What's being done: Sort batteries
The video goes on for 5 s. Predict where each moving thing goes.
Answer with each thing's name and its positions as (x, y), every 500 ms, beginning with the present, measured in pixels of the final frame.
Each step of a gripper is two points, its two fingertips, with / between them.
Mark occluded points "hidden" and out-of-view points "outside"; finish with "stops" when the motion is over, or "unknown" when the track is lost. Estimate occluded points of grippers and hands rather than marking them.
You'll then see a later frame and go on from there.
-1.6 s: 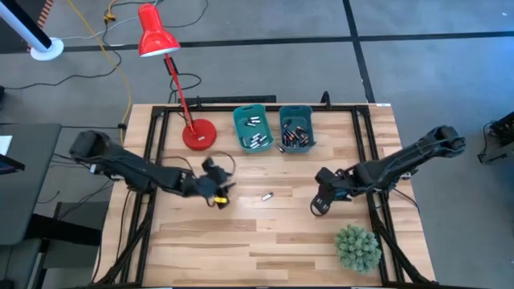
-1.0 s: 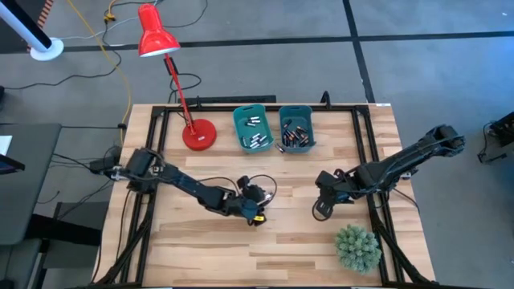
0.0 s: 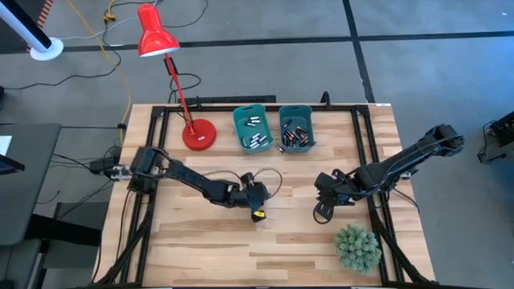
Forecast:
teal plastic bin: (252, 128) (252, 128) (252, 128) (252, 128) (252, 128) (252, 128) (252, 128) (253, 127) (251, 126) (243, 129) (236, 131)
robot's left gripper: (269, 194)/(269, 197) (263, 134)/(264, 136) (256, 124)/(257, 126) (259, 130)/(259, 132) (257, 125)/(259, 132) (261, 126)/(263, 133) (263, 137)/(264, 145) (254, 143)/(256, 151) (252, 147)/(252, 148) (236, 152)/(236, 152) (229, 153)/(229, 153)
robot's right gripper: (317, 200)/(319, 195) (301, 199)/(304, 194) (294, 187)/(298, 184) (288, 179)/(292, 177) stops

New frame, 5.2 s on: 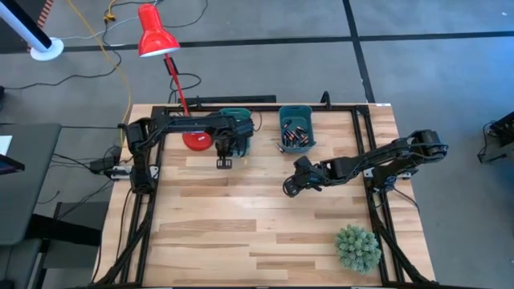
robot's left gripper: (226, 155)/(226, 155) (225, 154)/(225, 157) (227, 150)/(226, 156) (238, 137)/(238, 145) (266, 141)/(266, 148) (277, 146)/(277, 153) (278, 144)/(278, 151) (279, 144)/(279, 151) (274, 151)/(274, 157) (279, 144)/(281, 149) (276, 139)/(280, 144)
robot's right gripper: (288, 183)/(292, 181) (287, 183)/(291, 181) (287, 183)/(291, 181) (293, 183)/(297, 180) (309, 183)/(313, 180) stops

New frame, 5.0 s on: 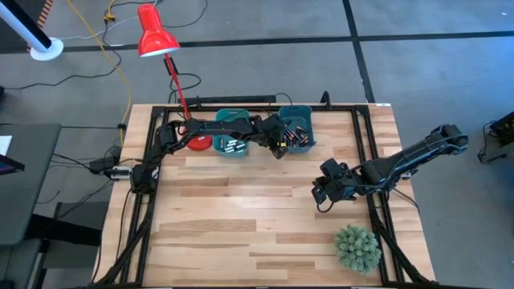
robot's left gripper: (276, 140)/(280, 144) (275, 145)/(279, 149) (266, 151)/(270, 155) (266, 156)/(267, 157) (262, 156)/(262, 158) (238, 123)/(239, 125) (232, 133)/(233, 135) (232, 135)/(236, 140) (237, 126)/(241, 131) (240, 118)/(244, 124) (246, 138)/(248, 147)

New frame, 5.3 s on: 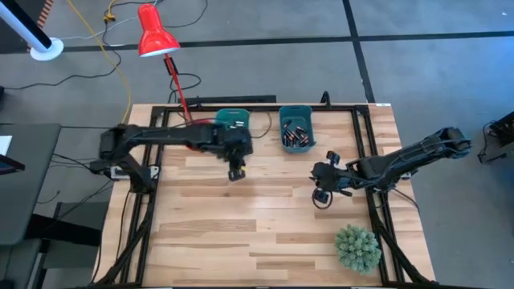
robot's left gripper: (244, 154)/(246, 162) (227, 157)/(227, 165) (211, 169)/(210, 178) (204, 175)/(203, 185) stops
robot's right gripper: (310, 178)/(312, 172) (297, 186)/(296, 181) (298, 182)/(297, 177) (299, 183)/(298, 178) (298, 183)/(297, 178) (299, 184)/(298, 179) (303, 174)/(303, 170) (312, 184)/(312, 179) (323, 175)/(322, 169) (317, 180)/(317, 174) (316, 182)/(316, 176)

